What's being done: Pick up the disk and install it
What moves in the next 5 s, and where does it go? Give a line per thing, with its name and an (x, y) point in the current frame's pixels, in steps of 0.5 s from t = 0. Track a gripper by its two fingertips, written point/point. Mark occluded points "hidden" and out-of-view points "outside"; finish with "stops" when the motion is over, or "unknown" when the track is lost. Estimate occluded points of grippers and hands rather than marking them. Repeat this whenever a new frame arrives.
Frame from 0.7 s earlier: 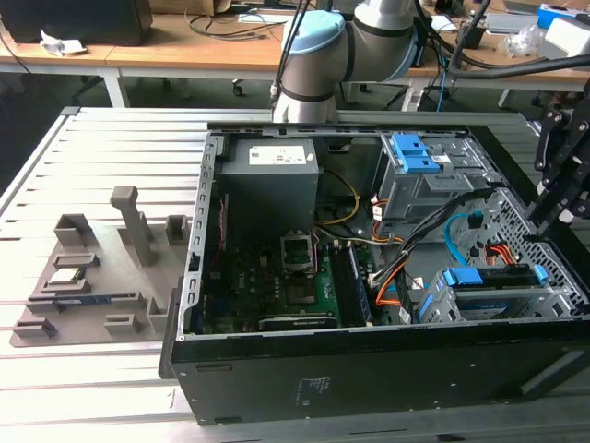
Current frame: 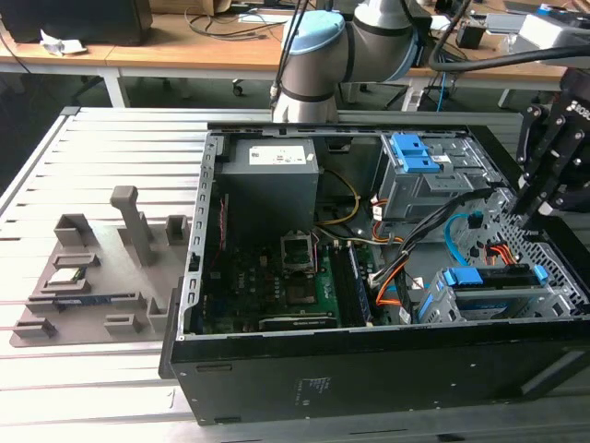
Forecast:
blue SATA cable: (454, 232) (454, 232) (453, 231) (453, 231) (453, 231) (454, 233) (455, 234) (455, 234) (455, 234) (460, 244) (465, 244)
gripper: (522, 213)/(532, 226) (496, 210)/(505, 223) (471, 214)/(479, 226) (472, 210)/(479, 222) (469, 210)/(477, 222) (467, 214)/(475, 227) (467, 215)/(475, 227) (469, 219)/(472, 222) (470, 220)/(472, 224) (481, 239)/(483, 244) (489, 247)/(492, 252)

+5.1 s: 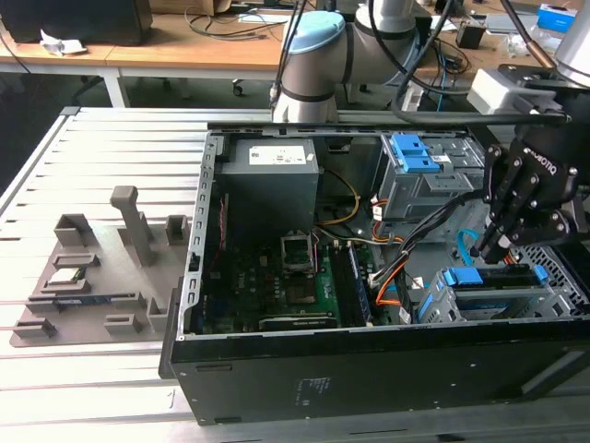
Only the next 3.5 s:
gripper: (490, 249)/(492, 253) (495, 253)/(498, 257) (496, 256)/(499, 260) (497, 257)/(500, 261) (496, 260)/(499, 264) (495, 261)/(497, 266) (495, 256)/(502, 265) (510, 240)/(512, 243)

